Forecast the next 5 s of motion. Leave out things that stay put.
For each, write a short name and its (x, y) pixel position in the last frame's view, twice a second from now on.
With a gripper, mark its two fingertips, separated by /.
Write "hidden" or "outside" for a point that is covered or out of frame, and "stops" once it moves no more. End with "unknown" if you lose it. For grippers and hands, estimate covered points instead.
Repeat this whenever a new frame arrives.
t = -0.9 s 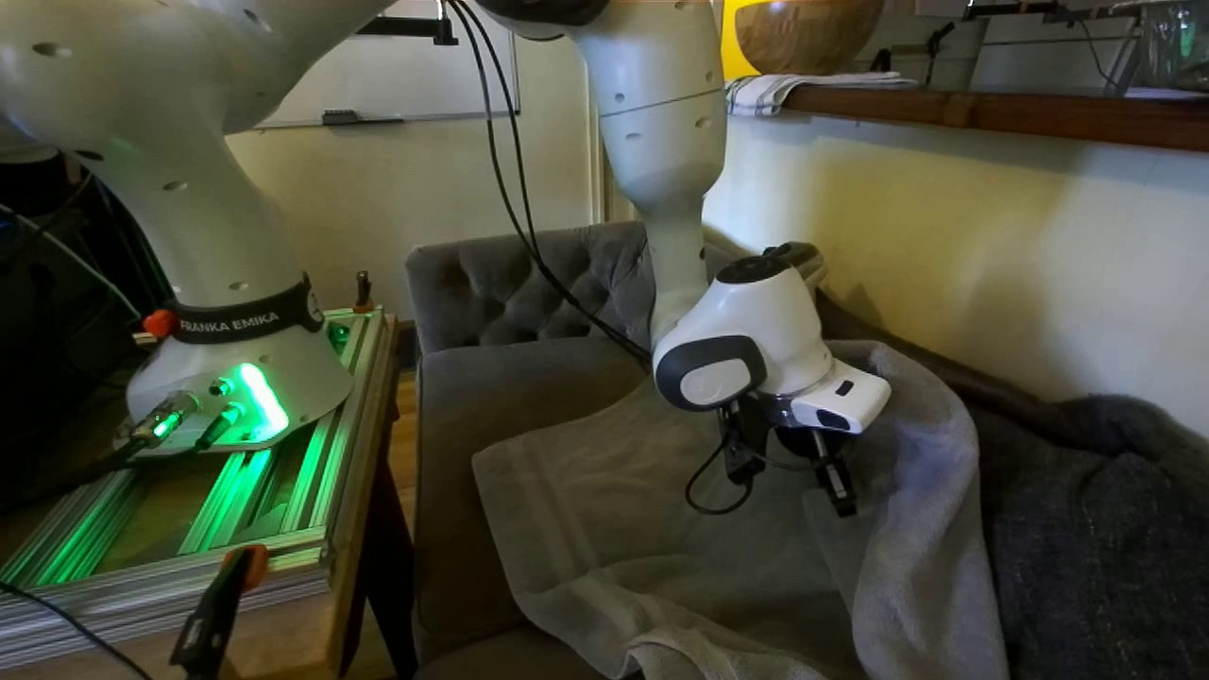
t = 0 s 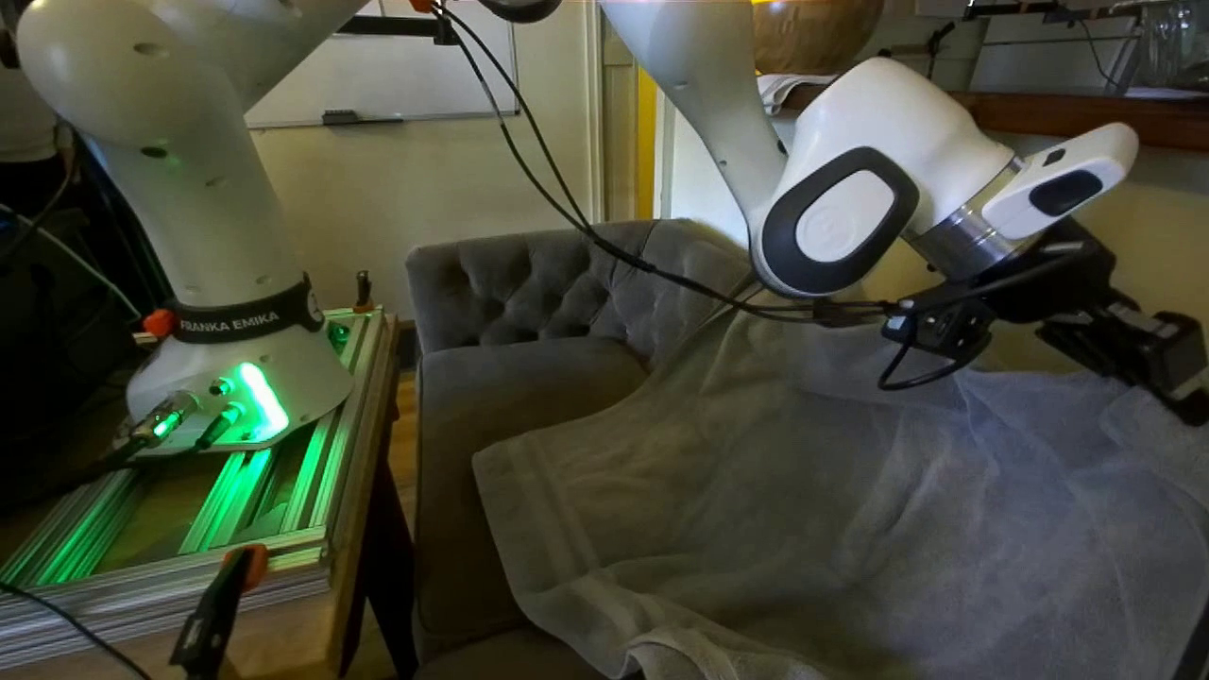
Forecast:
grey towel: (854, 506) (855, 506) (869, 504) (881, 504) stops
gripper: (1199, 411)/(1191, 409) (1182, 413)/(1175, 410) outside outside outside outside outside outside outside (1204, 439)/(1099, 375) (1096, 337)/(992, 303)

